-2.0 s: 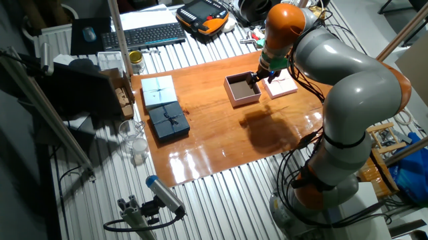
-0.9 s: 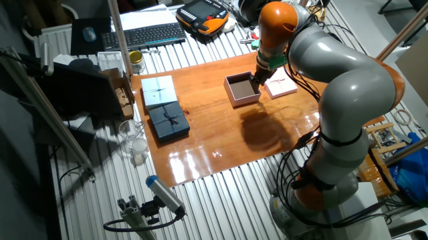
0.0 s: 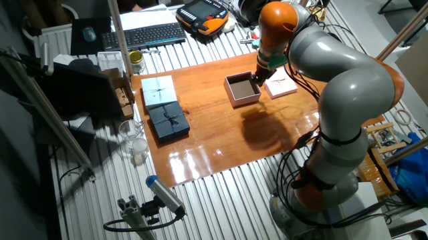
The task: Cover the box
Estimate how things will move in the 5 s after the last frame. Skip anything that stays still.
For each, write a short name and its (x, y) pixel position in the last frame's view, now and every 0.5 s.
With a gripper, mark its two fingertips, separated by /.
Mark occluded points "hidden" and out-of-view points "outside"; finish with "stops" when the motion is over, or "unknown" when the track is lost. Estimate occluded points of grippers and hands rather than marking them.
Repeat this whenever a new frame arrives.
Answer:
gripper: (259, 84)/(259, 84) (258, 85)/(258, 85) (257, 85)/(257, 85) (259, 84)/(259, 84) (259, 84)/(259, 84) (259, 84)/(259, 84) (258, 84)/(258, 84) (258, 84)/(258, 84) (258, 84)/(258, 84) (261, 83)/(261, 83) (269, 81)/(269, 81)

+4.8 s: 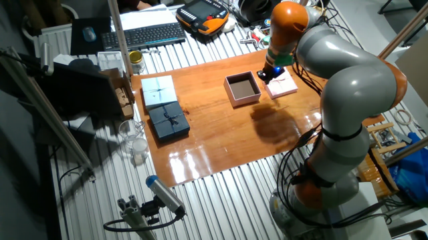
gripper: (264, 83)/(264, 83) (272, 81)/(272, 81) (278, 80)/(278, 80) (282, 80)/(282, 80) stops

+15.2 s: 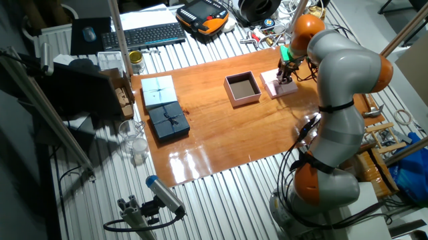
gripper: (277, 75)/(279, 83) (277, 75)/(279, 83) (277, 77)/(278, 82) (277, 78)/(278, 82) (277, 79)/(278, 80) (278, 79)/(278, 79) (278, 78)/(279, 78) (279, 77)/(279, 78) (279, 76)/(280, 76) stops

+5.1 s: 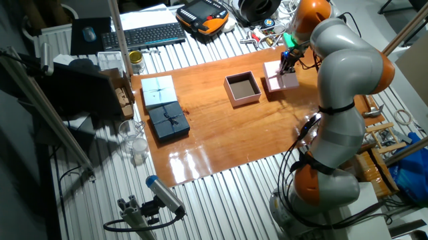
pink box lid with ribbon bow: (281, 76) (280, 75) (277, 77) (277, 77) (277, 77) (277, 78) (275, 78) (271, 79) (265, 80) (258, 82) (255, 85)
gripper: (280, 73)/(280, 73) (280, 72)/(280, 72) (278, 73)/(278, 73) (276, 74)/(277, 75) (276, 74)/(277, 74) (276, 74)/(277, 75) (276, 74)/(276, 75) (272, 75)/(272, 76) (265, 76)/(266, 76) (259, 78)/(259, 78) (255, 80)/(255, 80)

